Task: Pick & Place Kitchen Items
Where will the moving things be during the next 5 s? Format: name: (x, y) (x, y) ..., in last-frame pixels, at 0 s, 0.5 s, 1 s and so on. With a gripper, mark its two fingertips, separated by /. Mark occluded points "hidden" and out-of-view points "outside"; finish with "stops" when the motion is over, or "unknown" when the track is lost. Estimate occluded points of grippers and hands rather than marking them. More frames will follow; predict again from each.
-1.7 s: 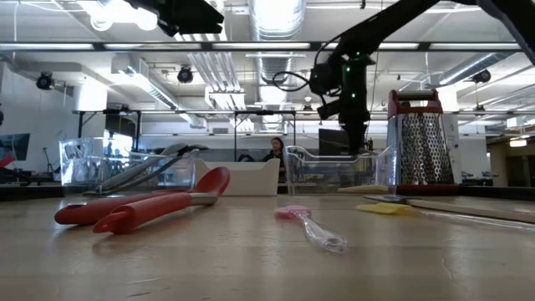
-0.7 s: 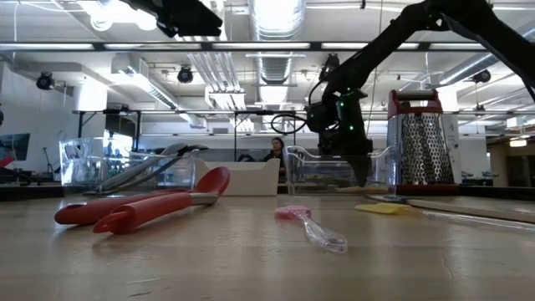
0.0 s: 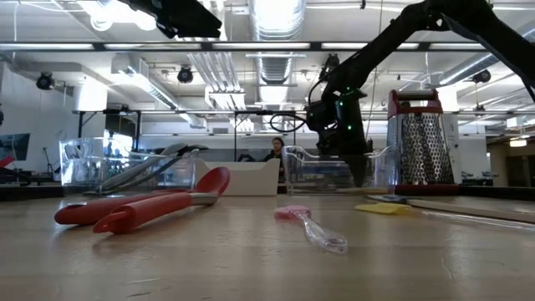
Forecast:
yellow silicone brush with clear handle: (443, 215) (443, 215) (443, 215) (443, 215) (443, 215) (443, 215) (442, 214) (439, 212) (418, 171) (373, 101) (318, 31)
robot's left gripper: (219, 34)/(220, 26) (219, 34)/(220, 26) (214, 45)/(215, 35) (203, 66)/(204, 56) (202, 76)/(203, 68) (202, 78)/(203, 69) (202, 78)/(203, 69) (202, 78)/(203, 69) (202, 78)/(203, 69) (202, 78)/(203, 69) (229, 49)/(229, 33)
robot's right gripper: (360, 187)/(361, 185) (347, 146)/(350, 146) (341, 77)/(345, 81) (362, 29)/(364, 37) (405, 84)/(407, 88) (393, 173)/(392, 171) (380, 215)/(381, 208) (374, 216)/(377, 214) (358, 182)/(359, 183) (321, 100)/(321, 101) outside

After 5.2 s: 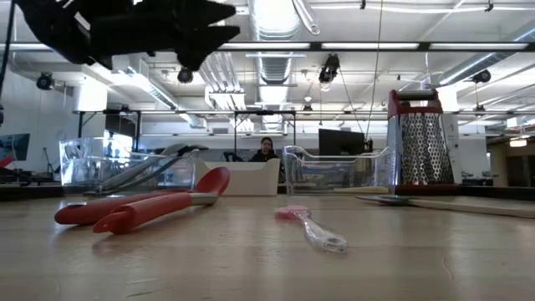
yellow silicone brush with clear handle: (297, 3) (295, 5) (296, 5) (290, 14) (263, 61) (235, 109) (233, 145) (237, 167) hidden hidden hidden
robot's left gripper: (238, 29)/(233, 10) outside outside outside (253, 74)/(253, 74) (227, 117)/(228, 117) (230, 156)/(231, 156) (225, 176)/(225, 176) (229, 172)/(230, 173) (242, 108)/(244, 106) (222, 50)/(222, 45)
robot's right gripper: outside outside outside outside outside/(347, 7) (353, 26)/(355, 39) (364, 54)/(366, 65) (363, 63)/(366, 71) (365, 69)/(368, 76) (364, 67)/(367, 74) (362, 64)/(366, 73)

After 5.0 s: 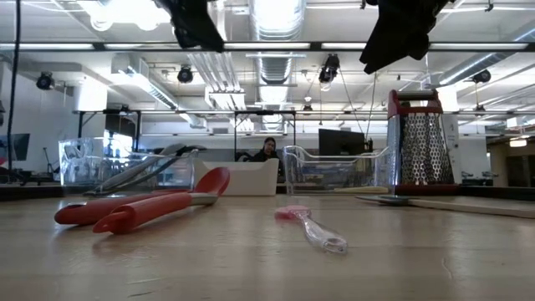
red slotted spoon: (124, 206) (124, 206) (124, 206) (124, 206) (121, 204) (109, 191) (113, 168) (147, 103) (150, 111) (143, 139) (139, 157)
red serving spoon with metal neck: (167, 203) (167, 203) (167, 203) (167, 203) (155, 203) (111, 200) (129, 201) (134, 201) stops
robot's left gripper: (222, 50)/(222, 45) (169, 94)/(172, 91) (148, 153)/(162, 148) (143, 193)/(164, 189) (146, 211)/(164, 210) (150, 210)/(155, 210) (158, 172)/(162, 171) (181, 92)/(183, 91) (164, 92)/(166, 92) (157, 133)/(159, 133) (153, 150)/(156, 150)
robot's right gripper: (362, 64)/(366, 73) (362, 64)/(366, 72) (363, 64)/(366, 72) (364, 66)/(366, 73) (364, 67)/(366, 74) (364, 67)/(366, 73) (363, 67)/(365, 73) (357, 62)/(359, 68) (351, 56)/(354, 63) stops

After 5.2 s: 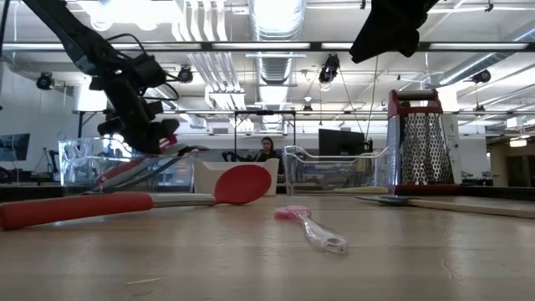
grey spatula with wooden handle: (449, 206) (449, 206) (449, 206) (449, 206) (449, 206) (449, 206) (449, 206) (449, 206) (448, 206) (442, 194) (431, 166)
robot's left gripper: (152, 154)/(157, 154) (147, 143)/(160, 144) (168, 104)/(177, 95) (183, 80)/(188, 68) (189, 91)/(192, 78) (185, 123)/(188, 114) (189, 116)/(193, 108) (189, 116)/(193, 108) (189, 116)/(193, 108) (189, 116)/(193, 108) (188, 98)/(191, 89)
robot's right gripper: (352, 56)/(354, 62) (352, 56)/(354, 61) (352, 57)/(354, 61) (367, 66)/(369, 71) (379, 73)/(382, 77) (430, 124)/(433, 126) (423, 171)/(432, 170) (426, 197)/(435, 193) (430, 216)/(438, 213) (430, 209)/(432, 208) (393, 166)/(395, 167)

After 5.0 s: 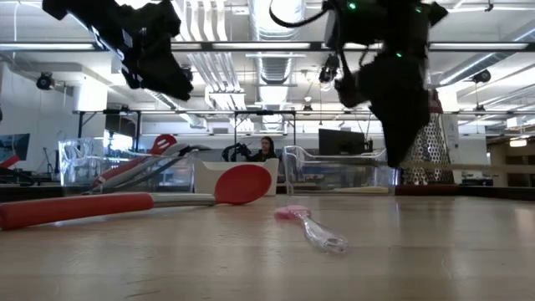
grey spatula with wooden handle: (431, 166) (373, 100) (318, 44) (288, 21) (304, 9) (303, 2) (302, 2) (303, 2) (259, 21) (210, 54) (192, 94)
robot's left gripper: (188, 98)/(191, 89) (181, 64)/(185, 54) (209, 54)/(215, 45) (244, 6)/outside outside outside outside outside outside (216, 50)/(218, 48) (196, 97)/(198, 96)
robot's right gripper: (393, 166)/(395, 167) (343, 97)/(344, 97) (293, 26)/(294, 28) outside outside outside outside outside outside (346, 11)/(346, 25) (358, 54)/(357, 62)

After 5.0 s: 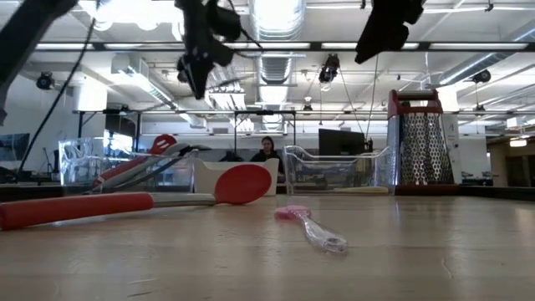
grey spatula with wooden handle: (192, 94) (194, 134) (199, 148) (201, 149) (203, 154) (205, 159) stops
robot's left gripper: (196, 97)/(198, 96) (199, 136)/(199, 136) (199, 151)/(199, 152) (205, 152)/(206, 152) (206, 152)/(207, 153) (214, 119)/(217, 121) (205, 58)/(212, 56) (188, 114)/(201, 109) (177, 161)/(191, 155) (163, 196)/(179, 190) (164, 223)/(170, 222)
robot's right gripper: (358, 54)/(357, 62) (372, 82)/(371, 88) (370, 93)/(370, 97) (365, 93)/(364, 96) (365, 92)/(364, 97) (365, 92)/(365, 97) (364, 92)/(365, 97) (363, 91)/(364, 96) stops

